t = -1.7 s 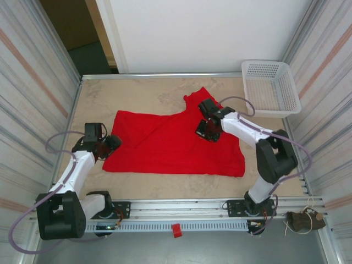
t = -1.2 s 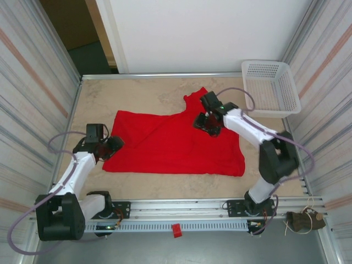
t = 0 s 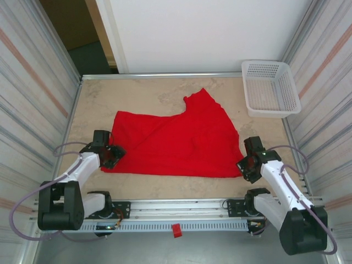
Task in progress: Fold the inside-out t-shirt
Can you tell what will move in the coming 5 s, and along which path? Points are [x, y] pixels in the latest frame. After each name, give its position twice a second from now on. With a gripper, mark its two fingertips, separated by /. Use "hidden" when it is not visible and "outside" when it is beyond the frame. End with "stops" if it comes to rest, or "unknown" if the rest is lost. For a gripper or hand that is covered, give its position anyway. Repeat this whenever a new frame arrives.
robot's left gripper: [116, 161]/[123, 154] [104, 150]/[114, 141] [113, 116]/[123, 113] [116, 116]/[125, 115] [121, 117]/[121, 117] [118, 116]/[118, 116] [120, 115]/[120, 115] [120, 115]/[120, 115] [121, 115]/[121, 115] [121, 110]/[121, 110] [118, 106]/[118, 106]
robot's right gripper: [243, 173]/[243, 173] [245, 168]/[251, 178] [224, 133]/[231, 139] [218, 133]/[225, 138] [221, 135]/[227, 141] [222, 135]/[228, 141] [208, 86]/[218, 91] [204, 92]/[213, 95] [203, 94]/[208, 96] [209, 90]/[209, 90] [214, 77]/[214, 77]

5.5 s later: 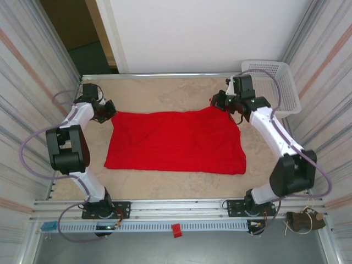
red t-shirt: [176, 141] [177, 147] stops
robot's left gripper: [115, 114]/[115, 114] [111, 124]/[111, 124] [111, 128]/[111, 128] [109, 140]/[115, 134] [112, 128]/[119, 121] [112, 126]/[119, 119] stops
robot's right gripper: [212, 101]/[212, 101] [222, 122]/[222, 122] [225, 132]/[225, 132] [222, 146]/[229, 150] [203, 138]/[212, 140] [203, 142]/[206, 142] [197, 143]/[197, 143] [197, 148]/[206, 148] [196, 147]/[196, 147] [195, 157]/[195, 157] [210, 148]/[213, 149]

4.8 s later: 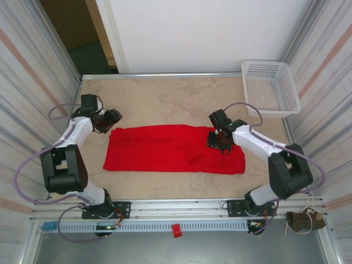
robot's left gripper: [113, 125]/[120, 118] [113, 124]/[121, 117] [113, 124]/[121, 117] [114, 124]/[121, 117] [114, 124]/[121, 117] [114, 124]/[121, 117] [114, 124]/[122, 117] [114, 123]/[121, 117] [110, 124]/[119, 117] [111, 131]/[118, 127] [118, 129]/[118, 129]
robot's right gripper: [210, 145]/[215, 146] [206, 161]/[208, 161] [211, 162]/[217, 162] [216, 153]/[222, 155] [216, 160]/[216, 160] [215, 170]/[216, 170] [211, 163]/[217, 164] [196, 159]/[197, 159] [191, 152]/[199, 152] [203, 140]/[211, 143] [205, 141]/[213, 145]

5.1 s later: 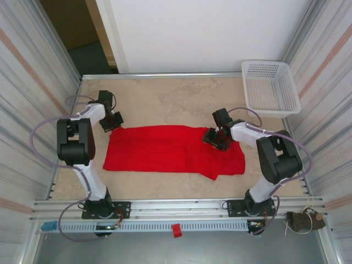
red t-shirt: [175, 150] [176, 150] [177, 148] [178, 146] stops
robot's left gripper: [118, 127]/[118, 127] [114, 123]/[119, 121] [119, 129]/[119, 129] [118, 117]/[118, 117] [114, 121]/[120, 118] [115, 126]/[121, 123] [117, 117]/[117, 117] [116, 119]/[116, 119] [116, 109]/[122, 105] [132, 124]/[137, 120] [127, 114]/[133, 110]
robot's right gripper: [205, 141]/[213, 145] [207, 141]/[214, 145] [208, 140]/[215, 144] [209, 139]/[216, 143] [209, 138]/[216, 143] [209, 138]/[216, 143] [209, 138]/[216, 143] [209, 138]/[216, 143] [211, 135]/[218, 139] [215, 128]/[225, 133] [227, 134]/[244, 142]

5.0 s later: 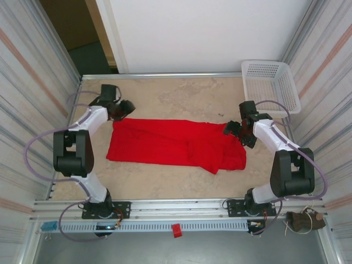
red t-shirt: [178, 144] [178, 144] [177, 144] [176, 143] [175, 143] [180, 143] [190, 143] [197, 142] [187, 141] [174, 141] [167, 141]
robot's left gripper: [128, 114]/[134, 109] [188, 129]/[194, 127] [195, 140]/[200, 139] [194, 143]/[199, 141] [193, 143]/[198, 141] [171, 127]/[177, 126] [159, 136]/[166, 134] [152, 141]/[158, 139] [157, 132]/[164, 130] [135, 119]/[141, 114] [125, 123]/[130, 117]
robot's right gripper: [227, 134]/[244, 142] [229, 136]/[244, 146] [228, 139]/[242, 148] [216, 138]/[228, 145] [222, 143]/[222, 143] [230, 140]/[230, 140] [244, 134]/[244, 134] [238, 130]/[238, 131] [217, 125]/[218, 125] [189, 119]/[189, 119] [148, 122]/[155, 123]

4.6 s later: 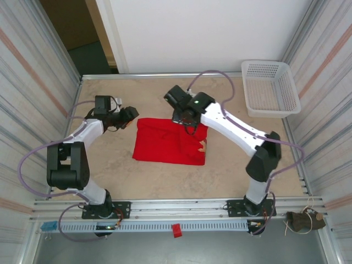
red t-shirt: [171, 141] [166, 141] [162, 141] [163, 140] [163, 140] [163, 140] [162, 142] stops
robot's left gripper: [133, 120]/[139, 115] [122, 123]/[127, 117] [124, 126]/[131, 120] [155, 141]/[165, 137] [160, 139]/[163, 139] [146, 142]/[146, 142] [126, 157]/[127, 156] [132, 135]/[144, 132] [154, 137]/[165, 139] [152, 125]/[152, 125] [120, 123]/[131, 120]
robot's right gripper: [183, 119]/[183, 119] [141, 122]/[151, 125] [162, 118]/[175, 122] [196, 129]/[209, 135] [192, 123]/[203, 130] [193, 122]/[205, 129] [193, 125]/[205, 131] [194, 125]/[205, 131] [196, 124]/[208, 130] [196, 124]/[208, 131] [188, 119]/[199, 124]

